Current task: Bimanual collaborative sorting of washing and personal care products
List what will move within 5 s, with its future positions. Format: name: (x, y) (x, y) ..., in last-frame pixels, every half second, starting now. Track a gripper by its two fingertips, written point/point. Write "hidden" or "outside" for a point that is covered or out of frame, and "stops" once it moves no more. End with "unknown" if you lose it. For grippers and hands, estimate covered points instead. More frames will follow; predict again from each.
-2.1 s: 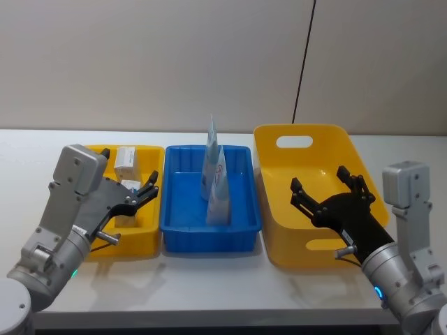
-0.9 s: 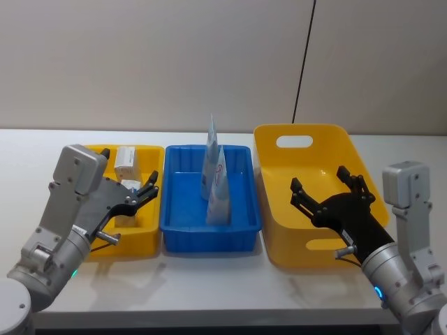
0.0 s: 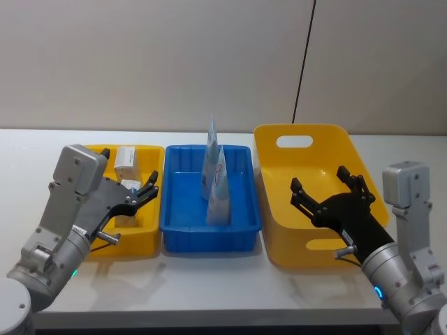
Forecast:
white soap box with blue logo: (128, 203) (128, 203) (128, 203) (128, 203) (128, 203) (128, 203) (128, 203) (128, 203) (127, 203) (126, 200) (128, 185)
robot's left gripper: (108, 152)/(154, 174) (112, 157)/(156, 180) (114, 173)/(155, 194) (114, 181)/(153, 201) (109, 184)/(149, 202) (106, 185)/(146, 202) (106, 187)/(145, 203) (105, 189)/(145, 204) (112, 190)/(139, 201) (118, 193)/(133, 199) (117, 177)/(131, 185)

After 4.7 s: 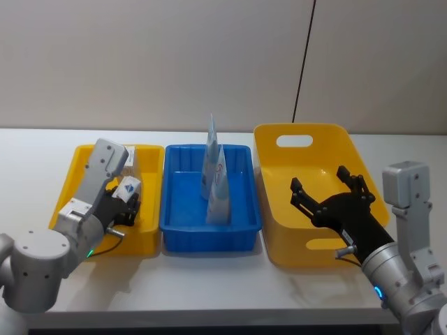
white soap box with blue logo: (126, 199) (130, 175) (135, 155) (153, 153) (174, 178) (194, 202) (212, 223) (217, 229) (222, 236) (226, 239) (226, 239)
robot's left gripper: (119, 191)/(133, 197) (117, 160)/(131, 168) (129, 134)/(142, 146) (149, 128)/(161, 143) (173, 140)/(182, 157) (197, 167)/(202, 187) (217, 199)/(219, 221) (225, 211)/(227, 231) (228, 214)/(230, 234) stops
robot's right gripper: (295, 180)/(340, 167) (295, 180)/(340, 167) (295, 180)/(340, 167) (295, 180)/(340, 167) (295, 180)/(340, 167) (295, 180)/(340, 167) (295, 180)/(340, 167) (295, 180)/(340, 167) (295, 180)/(340, 167) (288, 181)/(332, 164) (282, 190)/(321, 166)

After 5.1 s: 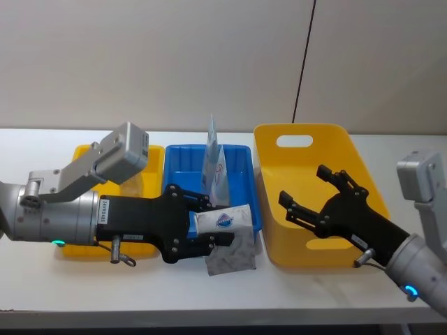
robot's right gripper: (282, 194)/(320, 167) (288, 222)/(315, 183) (303, 258)/(315, 207) (305, 289)/(305, 228) (291, 299)/(288, 236) (279, 291)/(278, 229) (262, 274)/(265, 216) (247, 271)/(251, 215) (231, 270)/(236, 215) (219, 264)/(226, 216) (218, 251)/(221, 227)

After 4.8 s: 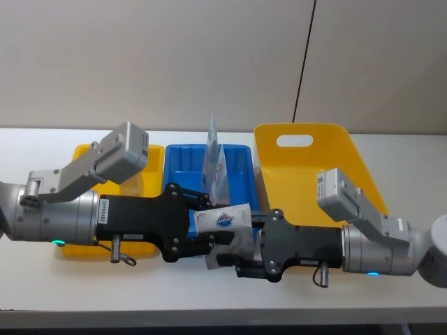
white soap box with blue logo: (225, 236) (225, 233) (230, 231) (246, 228) (269, 214) (291, 185) (314, 157) (335, 137) (346, 136) (342, 143) (333, 152)
robot's left gripper: (229, 215)/(231, 235) (229, 213)/(232, 237) (228, 202)/(233, 251) (217, 188)/(227, 241) (193, 160)/(213, 207) (168, 136)/(198, 174) (151, 126)/(185, 159) (146, 124)/(181, 156) stops
robot's right gripper: (217, 256)/(222, 222) (218, 250)/(221, 229) (220, 249)/(223, 229) (239, 245)/(243, 226) (259, 231)/(266, 213) (279, 197)/(289, 183) (300, 168)/(313, 157) (322, 147)/(337, 139) (335, 146)/(351, 142) (329, 156)/(345, 153) (324, 156)/(340, 153)

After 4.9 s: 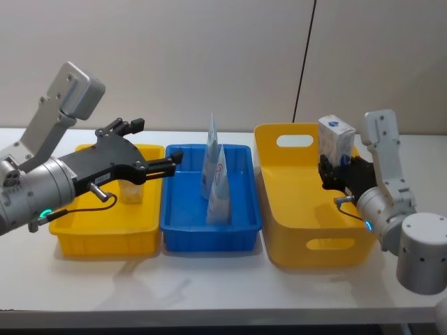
white soap box with blue logo: (336, 146) (321, 178) (307, 210) (298, 229) stops
robot's right gripper: (325, 156)/(341, 153) (318, 157)/(343, 152) (310, 159)/(351, 150) (297, 156)/(338, 146) (267, 151)/(307, 139) (233, 158)/(271, 146) (216, 166)/(254, 154) (201, 179)/(240, 164) (197, 182)/(236, 167) (200, 181)/(239, 166) (202, 182)/(239, 168)

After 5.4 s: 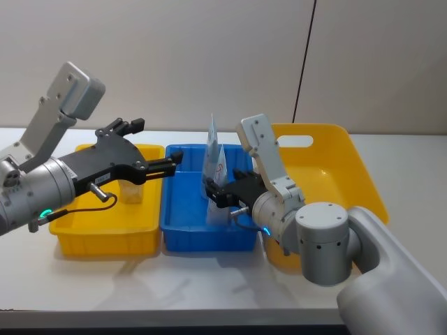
light blue and white tube: (219, 189) (221, 188) (222, 185) (226, 161) (248, 134) (281, 114) (314, 95) (321, 112) (317, 142) (322, 142) (322, 142)
robot's right gripper: (209, 180)/(233, 170) (219, 177)/(225, 174) (220, 175)/(225, 174) (225, 146)/(229, 144) (247, 92)/(252, 90) (297, 65)/(302, 64) (321, 77)/(326, 76) (327, 95)/(333, 94) (318, 101)/(344, 96) (310, 105)/(354, 97) (306, 113)/(349, 104)

